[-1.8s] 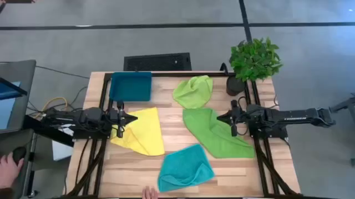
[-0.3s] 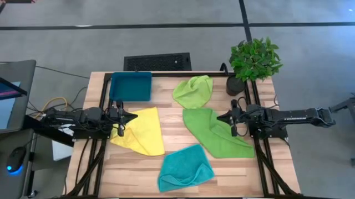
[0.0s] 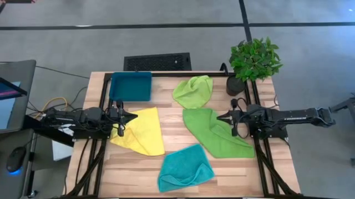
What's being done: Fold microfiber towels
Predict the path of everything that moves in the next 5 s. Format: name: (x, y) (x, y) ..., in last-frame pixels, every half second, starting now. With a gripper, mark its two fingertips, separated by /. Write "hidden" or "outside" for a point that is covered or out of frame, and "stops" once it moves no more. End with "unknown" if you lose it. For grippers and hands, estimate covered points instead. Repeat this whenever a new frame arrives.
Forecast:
robot's left gripper: (138, 116)/(138, 116) (138, 116)/(138, 116) (138, 116)/(138, 116) (138, 116)/(138, 116) (138, 116)/(138, 116) (138, 116)/(138, 116) (138, 116)/(138, 116) (138, 116)/(138, 116) (138, 116)/(138, 116) (138, 109)/(138, 109) (151, 106)/(151, 106)
robot's right gripper: (216, 119)/(216, 117) (219, 116)/(219, 114) (223, 120)/(223, 119) (219, 127)/(219, 122) (215, 131)/(214, 124) (216, 128)/(215, 123) (216, 129)/(216, 126) (216, 128)/(216, 128) (211, 122)/(211, 122) (215, 123)/(215, 123) (215, 122)/(215, 122)

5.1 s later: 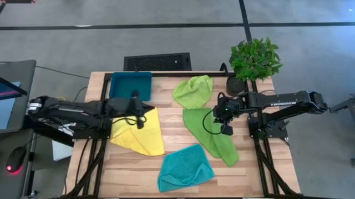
green microfiber towel: (212, 134) (212, 134) (212, 134) (212, 134) (212, 134) (212, 134) (211, 134) (205, 125) (197, 104) (194, 92) (193, 99)
robot's left gripper: (156, 108)/(156, 108) (170, 111)/(171, 112) (180, 111)/(180, 114) (183, 110)/(183, 113) (184, 108)/(185, 111) (184, 109)/(184, 112) (183, 112)/(183, 112) (182, 101)/(182, 101) (175, 81)/(175, 81) (167, 75)/(167, 75) (162, 96)/(162, 96)
robot's right gripper: (215, 122)/(215, 122) (215, 122)/(215, 122) (215, 122)/(215, 122) (215, 122)/(215, 122) (215, 122)/(215, 122) (216, 123)/(216, 122) (216, 121)/(216, 121) (223, 116)/(223, 115) (223, 96)/(223, 96) (223, 87)/(223, 87) (220, 106)/(220, 106)

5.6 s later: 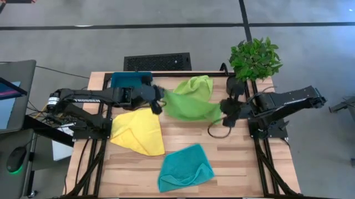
green microfiber towel: (192, 108) (192, 79) (190, 96) (189, 109) (189, 118) (190, 117) (190, 115) stops
robot's left gripper: (164, 87)/(164, 87) (162, 63)/(162, 63) (155, 94)/(155, 94) (152, 119)/(152, 119) (151, 135)/(151, 135) (154, 117)/(154, 117) (158, 109)/(158, 109) (161, 105)/(161, 105) (161, 103)/(162, 104) (160, 104)/(161, 109) (164, 117)/(163, 123)
robot's right gripper: (221, 100)/(221, 100) (223, 73)/(224, 73) (219, 104)/(219, 104) (221, 127)/(221, 127) (218, 138)/(218, 138) (218, 126)/(218, 126) (219, 114)/(220, 114) (221, 109)/(221, 109) (220, 111)/(221, 110) (216, 111)/(220, 106) (211, 116)/(215, 110)

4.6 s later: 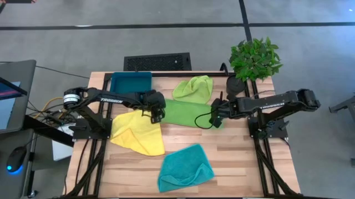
green microfiber towel: (191, 114) (191, 114) (191, 114) (191, 114) (192, 115) (195, 115) (197, 116) (197, 116) (199, 117) (202, 117) (205, 118)
robot's left gripper: (160, 107)/(161, 112) (164, 117)/(164, 123) (166, 116)/(166, 122) (164, 117)/(164, 117) (170, 117)/(170, 117) (179, 118)/(179, 118) (185, 118)/(185, 118) (184, 115)/(184, 115) (188, 118)/(188, 118) (193, 117)/(193, 117) (205, 117)/(205, 117)
robot's right gripper: (214, 112)/(218, 106) (211, 117)/(214, 111) (212, 118)/(214, 113) (212, 118)/(214, 113) (210, 120)/(212, 116) (212, 122)/(214, 118) (211, 123)/(213, 120) (210, 124)/(211, 121) (207, 125)/(208, 122) (207, 123)/(209, 119) (213, 125)/(214, 121)

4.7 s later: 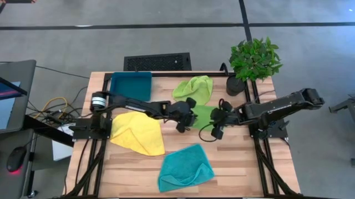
robot's left gripper: (198, 117)/(198, 117) (209, 119)/(209, 119) (209, 120)/(209, 120) (211, 117)/(209, 121) (207, 116)/(205, 122) (188, 115)/(187, 120) (171, 107)/(171, 113) (162, 109)/(163, 115) stops
robot's right gripper: (209, 123)/(210, 119) (217, 125)/(218, 121) (219, 124)/(220, 120) (219, 124)/(220, 120) (219, 124)/(220, 120) (214, 130)/(215, 126) (211, 129)/(211, 125) (209, 126)/(210, 122) (210, 125)/(210, 125) (213, 120)/(213, 120) (216, 122)/(217, 122)

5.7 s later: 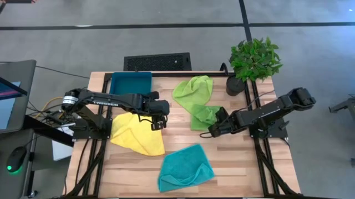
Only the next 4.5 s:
robot's right gripper: (216, 123)/(220, 120) (210, 121)/(214, 117) (201, 127)/(204, 121) (202, 126)/(204, 120) (206, 124)/(208, 119) (208, 120)/(209, 119) (216, 117)/(216, 117) (218, 120)/(219, 119) (217, 118)/(222, 115) (219, 115)/(224, 113)

